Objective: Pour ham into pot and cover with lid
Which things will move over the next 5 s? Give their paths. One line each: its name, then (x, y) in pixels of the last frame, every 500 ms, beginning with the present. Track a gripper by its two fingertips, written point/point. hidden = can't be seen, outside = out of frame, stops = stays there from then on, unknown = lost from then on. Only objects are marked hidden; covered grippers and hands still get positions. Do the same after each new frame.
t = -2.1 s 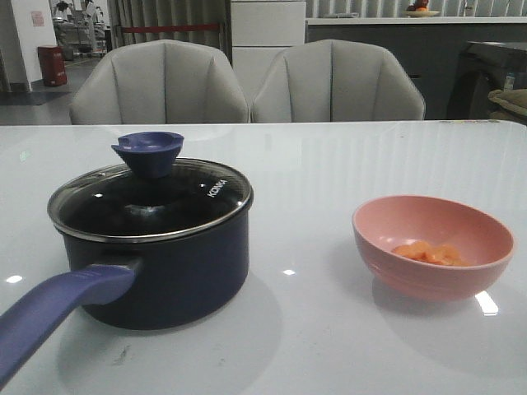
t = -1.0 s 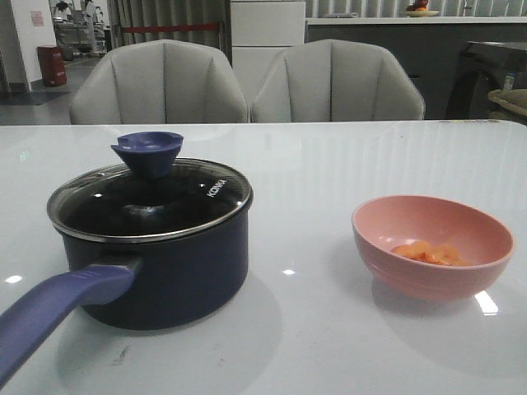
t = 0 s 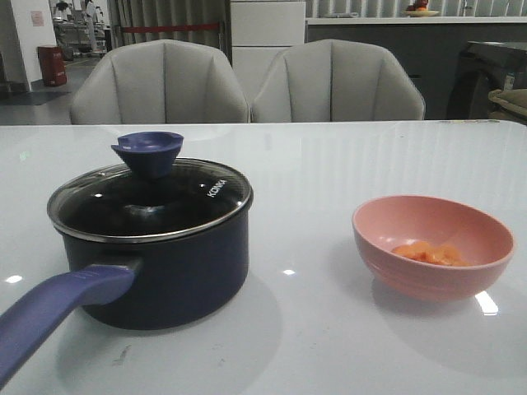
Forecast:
glass lid with blue knob: (150, 193) (150, 193) (150, 193) (150, 193) (150, 193) (150, 193) (150, 193) (150, 193) (150, 193) (150, 193) (156, 184)
left gripper: outside outside outside outside (32, 95)/(103, 96) (90, 131)/(186, 133) (105, 166)/(199, 168) (110, 171)/(198, 173) (115, 170)/(195, 172) (115, 170)/(195, 171) (122, 162)/(199, 162)

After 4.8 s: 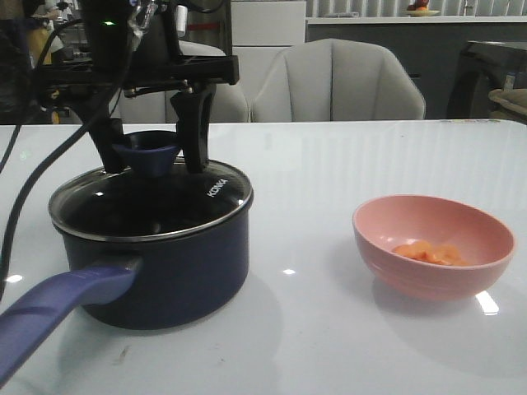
glass lid with blue knob: (151, 192) (153, 162) (93, 115) (2, 120) hidden (1, 249) (3, 260) stops
left gripper: (116, 170)/(196, 170) (118, 140)/(194, 139) (77, 92)/(155, 87) outside outside outside outside outside outside outside outside

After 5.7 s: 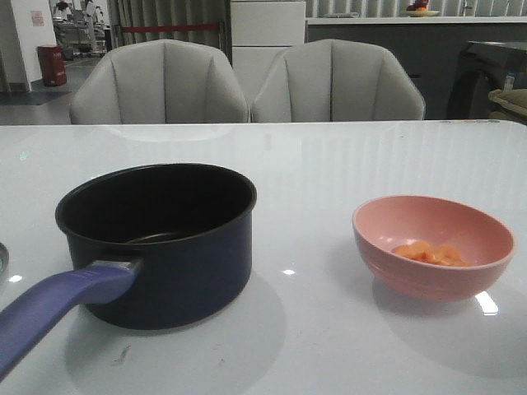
pink bowl: (433, 247) (433, 247) (433, 247) (433, 247) (423, 218) (343, 86) (201, 45) (144, 42) (130, 73) (180, 63) (221, 75)
orange ham slices: (431, 257) (431, 257) (431, 257) (431, 257) (421, 230) (340, 108) (206, 92) (158, 102) (152, 207) hidden hidden
right gripper: outside outside (508, 175)/(525, 182) (475, 248)/(514, 254) (465, 219)/(491, 225) (385, 85)/(409, 88) (245, 38)/(266, 44) (174, 57)/(194, 61) (174, 111)/(188, 110) (197, 76)/(217, 78) (270, 71)/(289, 74)

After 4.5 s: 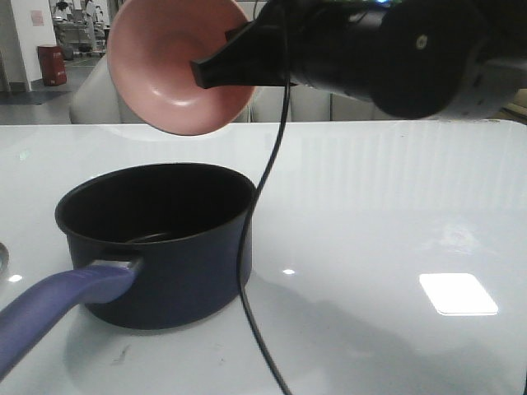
pink bowl: (181, 63) (222, 76) (298, 128) (373, 180) (449, 232) stops
right gripper: (198, 75)/(217, 77) (272, 71)/(291, 74) (338, 116)/(365, 118) (404, 161)/(439, 162) (470, 206)/(512, 206) outside outside outside outside outside outside

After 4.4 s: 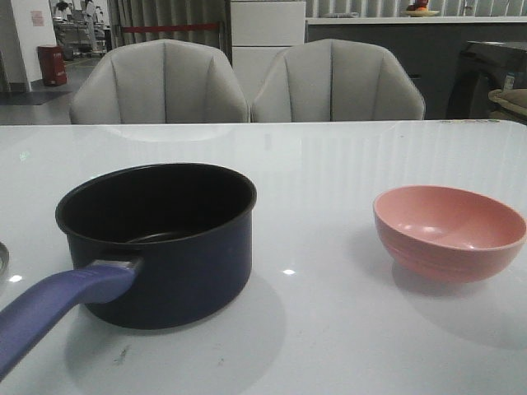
glass lid with blue knob: (3, 260) (3, 260) (3, 260) (3, 260) (3, 260) (3, 260) (3, 263) (3, 228) (30, 172) (91, 164) (139, 170)
left gripper: outside outside outside outside outside outside outside outside outside (64, 128)/(127, 137) (115, 136)/(175, 146)

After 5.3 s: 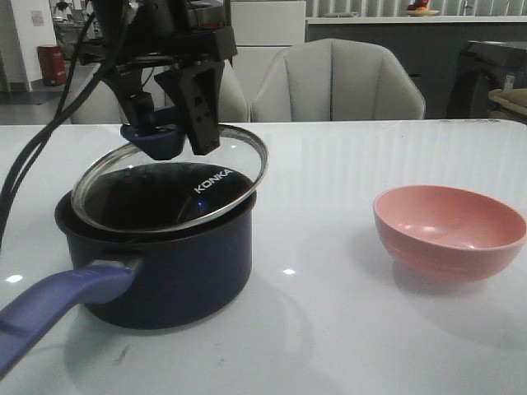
glass lid with blue knob: (169, 174) (158, 183) (153, 187) stops
left gripper: (148, 142)/(206, 151) (139, 151)/(196, 161) (134, 154)/(193, 166) (123, 136)/(188, 152) (53, 37)/(127, 48) outside outside outside outside outside outside

